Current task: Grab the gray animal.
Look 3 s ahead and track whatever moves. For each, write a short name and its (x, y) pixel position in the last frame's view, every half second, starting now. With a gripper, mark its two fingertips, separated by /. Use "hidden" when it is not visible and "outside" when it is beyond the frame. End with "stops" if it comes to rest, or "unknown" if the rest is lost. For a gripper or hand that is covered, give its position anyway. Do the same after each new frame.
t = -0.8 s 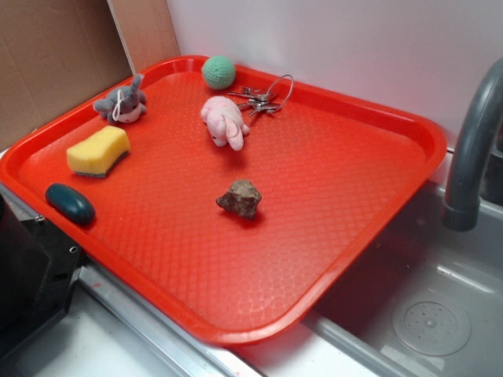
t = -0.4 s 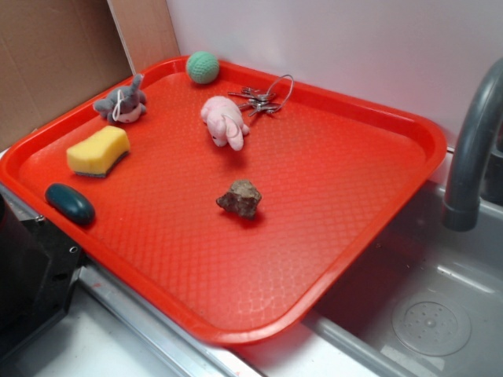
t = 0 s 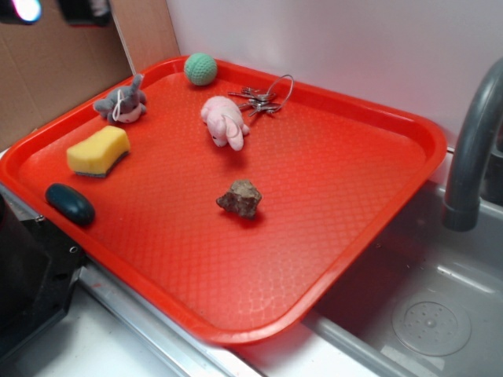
gray plush animal: (122, 103) (122, 103) (122, 103) (121, 103) (120, 103) (117, 69) (113, 35)
robot's right gripper: (39, 29)/(96, 31) (45, 45)/(111, 41) (77, 82)/(137, 77) (97, 101)/(146, 105) (118, 105)/(160, 116) (118, 100)/(146, 105) (109, 32)/(137, 31)

